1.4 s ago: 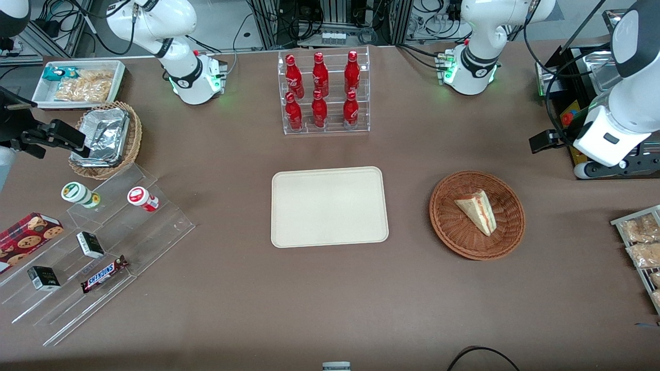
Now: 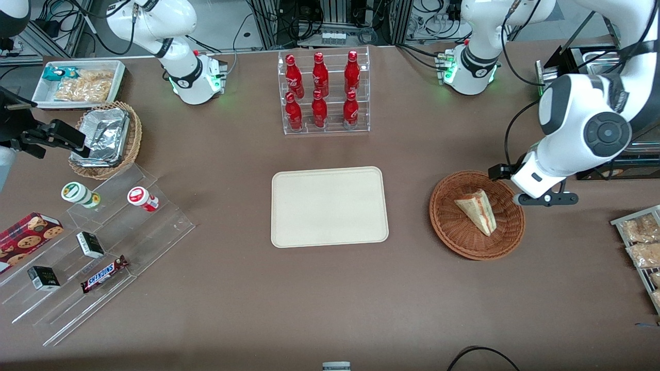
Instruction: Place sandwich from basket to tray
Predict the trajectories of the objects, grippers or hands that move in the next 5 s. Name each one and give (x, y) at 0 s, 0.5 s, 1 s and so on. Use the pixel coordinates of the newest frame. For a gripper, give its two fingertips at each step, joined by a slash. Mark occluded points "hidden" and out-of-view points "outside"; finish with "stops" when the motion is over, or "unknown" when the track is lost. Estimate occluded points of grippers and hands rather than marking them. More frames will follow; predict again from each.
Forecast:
triangular sandwich: (477, 211) (477, 211) (477, 211) (477, 211) (477, 211) (480, 212) (473, 211) (437, 212) (400, 212) (368, 210) (336, 207)
gripper: (494, 178)/(528, 177) (479, 190)/(507, 182) (472, 202)/(495, 186) (469, 208)/(490, 191) (468, 208)/(485, 192) (475, 204)/(479, 200) (477, 199)/(481, 197) (437, 197)/(442, 196) (389, 196)/(393, 195) (353, 191)/(357, 191) (332, 190)/(336, 189)

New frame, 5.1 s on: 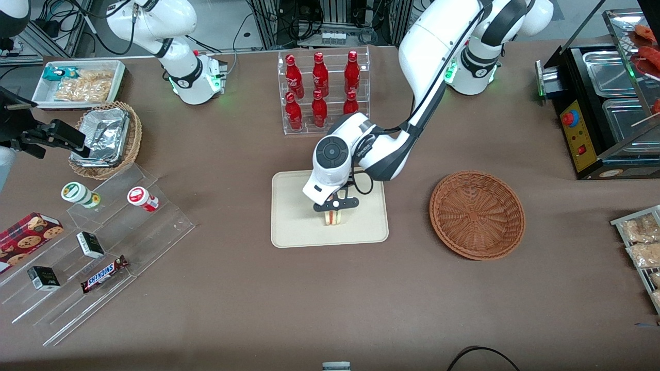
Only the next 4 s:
gripper: (331, 190)/(335, 190) (330, 194)/(335, 193) (319, 196)/(338, 193) (320, 190)/(349, 186) (357, 194)/(387, 184) (395, 202)/(426, 192) (446, 196)/(479, 189) (493, 168)/(529, 165) (533, 150)/(573, 150)

